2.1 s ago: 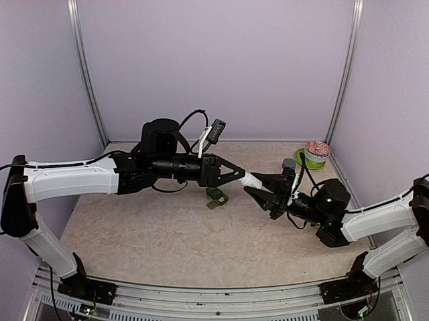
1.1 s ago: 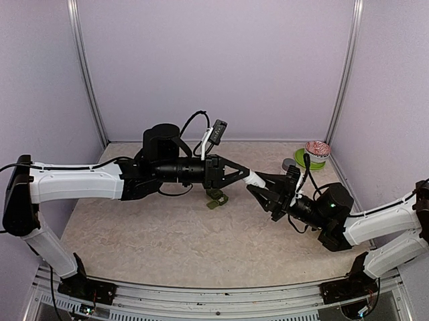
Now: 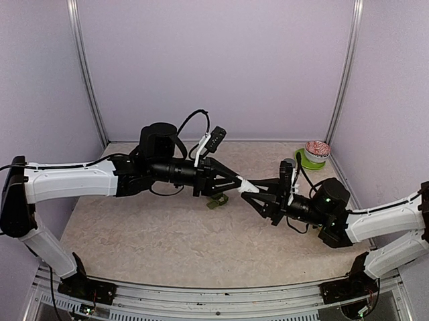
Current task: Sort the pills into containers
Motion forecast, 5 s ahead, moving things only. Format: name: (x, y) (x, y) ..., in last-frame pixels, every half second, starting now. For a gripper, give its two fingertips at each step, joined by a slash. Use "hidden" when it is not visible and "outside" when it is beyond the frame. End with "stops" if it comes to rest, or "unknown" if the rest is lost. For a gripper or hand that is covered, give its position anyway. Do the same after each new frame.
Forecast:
white pill bottle: (247, 187) (249, 181) (248, 183) (248, 185) (247, 186) (247, 185) (246, 187) (244, 193) (241, 197) (241, 198) (244, 195)
robot's left gripper: (238, 179)/(240, 184) (231, 177)/(236, 190) (226, 173)/(233, 180) (232, 184)/(238, 187) (236, 180)/(241, 182) (237, 180)/(241, 182) (236, 181)/(240, 183) (237, 187)/(239, 188) (233, 194)/(235, 196) (233, 193)/(235, 197) (236, 188)/(237, 193)
robot's right gripper: (243, 193)/(246, 184) (248, 187)/(251, 178) (246, 191)/(250, 180) (244, 193)/(248, 183) (243, 193)/(246, 183) (242, 192)/(246, 182) (241, 194)/(245, 184) (241, 199)/(245, 187) (237, 206)/(240, 196) (237, 206)/(239, 197) (240, 202)/(242, 194)

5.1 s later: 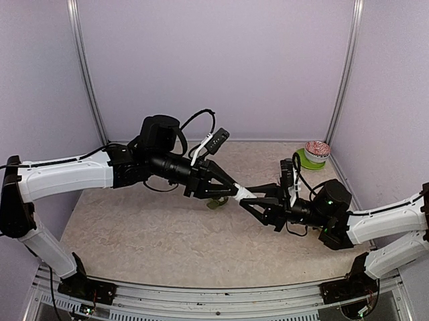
white pill bottle: (244, 195) (241, 193) (242, 188) (238, 184) (231, 179) (231, 181) (238, 186) (241, 189) (242, 192) (241, 190) (242, 186)
robot's left gripper: (237, 187)/(237, 192) (237, 190)/(237, 198) (231, 172)/(236, 182) (231, 177)/(242, 181) (233, 178)/(245, 183) (231, 178)/(244, 182) (221, 169)/(228, 173) (226, 178)/(228, 182) (232, 185)/(233, 189) (232, 184)/(233, 187) (232, 180)/(235, 183)
robot's right gripper: (241, 202)/(242, 193) (238, 202)/(239, 193) (240, 197)/(242, 188) (237, 186)/(241, 178) (230, 186)/(235, 178) (223, 189)/(228, 180) (235, 194)/(240, 184) (239, 197)/(243, 186) (237, 199)/(241, 188) (236, 198)/(240, 187) (236, 193)/(240, 183)

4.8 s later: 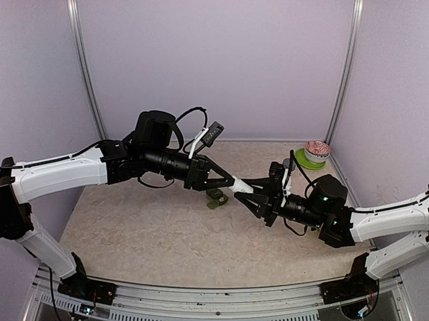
white pill bottle: (241, 187) (244, 185) (244, 187) (242, 190) (239, 189) (239, 187) (235, 185) (229, 184) (224, 182) (232, 179) (234, 177)
robot's left gripper: (231, 180)/(234, 183) (234, 178)/(236, 181) (236, 179)/(238, 182) (234, 182)/(234, 187) (232, 182)/(230, 195) (224, 171)/(227, 188) (229, 180)/(236, 190) (229, 178)/(239, 187) (229, 176)/(241, 185) (226, 171)/(238, 179) (226, 171)/(237, 179)
robot's right gripper: (235, 194)/(240, 184) (237, 192)/(242, 182) (240, 193)/(244, 183) (239, 196)/(241, 187) (239, 196)/(240, 188) (238, 194)/(240, 186) (235, 185)/(239, 177) (230, 183)/(235, 176) (222, 189)/(227, 181) (229, 185)/(235, 177) (230, 184)/(236, 176)

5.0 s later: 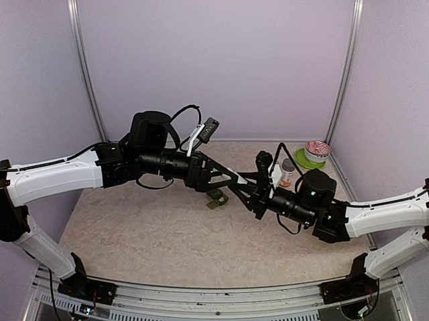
white pill bottle: (235, 177) (231, 179) (237, 181) (237, 185) (238, 186) (238, 186) (239, 186) (239, 187) (230, 183) (208, 172) (189, 165)
robot's left gripper: (226, 171)/(237, 179) (223, 173)/(235, 180) (225, 177)/(232, 181) (226, 177)/(230, 179) (227, 178)/(231, 180) (227, 178)/(231, 180) (229, 180)/(231, 182) (229, 181)/(231, 184) (226, 183)/(228, 186) (199, 163)/(204, 164) (181, 160)/(186, 160)
robot's right gripper: (230, 184)/(236, 176) (226, 187)/(232, 179) (231, 188)/(236, 178) (232, 191)/(237, 180) (232, 192)/(237, 181) (234, 193)/(239, 182) (234, 193)/(239, 182) (233, 194)/(238, 184) (226, 204)/(239, 176) (231, 198)/(250, 172) (242, 188)/(265, 166)

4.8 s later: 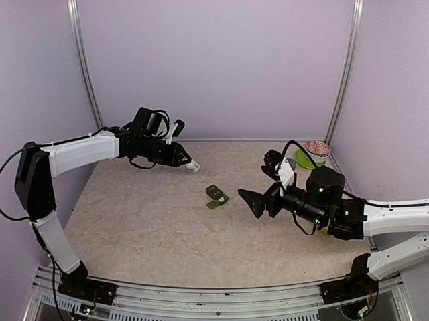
white pill bottle: (192, 165) (182, 167) (179, 164) (184, 165) (187, 167) hidden hidden hidden hidden hidden hidden
robot's left gripper: (184, 160)/(189, 160) (178, 158)/(184, 159) (173, 162)/(178, 163) (181, 163)/(187, 164) (180, 160)/(193, 164) (175, 160)/(197, 164) (193, 183)/(215, 184) (204, 186)/(224, 185) (207, 191)/(229, 191) (205, 196)/(227, 196) (217, 192)/(237, 192)
robot's right gripper: (239, 191)/(262, 168) (242, 187)/(266, 166) (241, 190)/(264, 169) (239, 192)/(262, 171) (236, 197)/(258, 176) (237, 188)/(261, 172) (239, 178)/(262, 169) (247, 177)/(270, 168) (250, 176)/(274, 167) stops

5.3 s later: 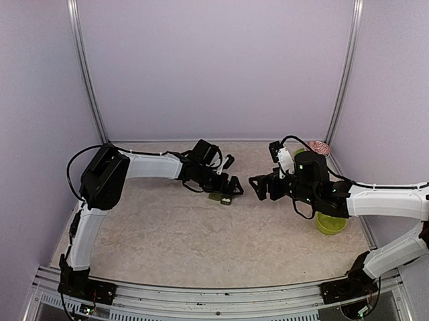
green pill organizer: (223, 195) (229, 198) (235, 201) (235, 201) (235, 201) (235, 201) (235, 201) (236, 202) stops
robot's left gripper: (225, 191)/(242, 193) (235, 194)/(247, 200) (234, 187)/(245, 193) (217, 174)/(230, 180) (212, 182)/(225, 184) (213, 188)/(226, 187) (215, 192)/(227, 191) (220, 194)/(232, 193) (223, 191)/(233, 191) (232, 196)/(239, 197) (234, 199)/(240, 200)
robot's right gripper: (250, 180)/(274, 171) (253, 179)/(277, 170) (256, 178)/(279, 170) (243, 185)/(264, 177) (241, 192)/(259, 186) (236, 195)/(251, 191) (235, 197)/(249, 193) stops

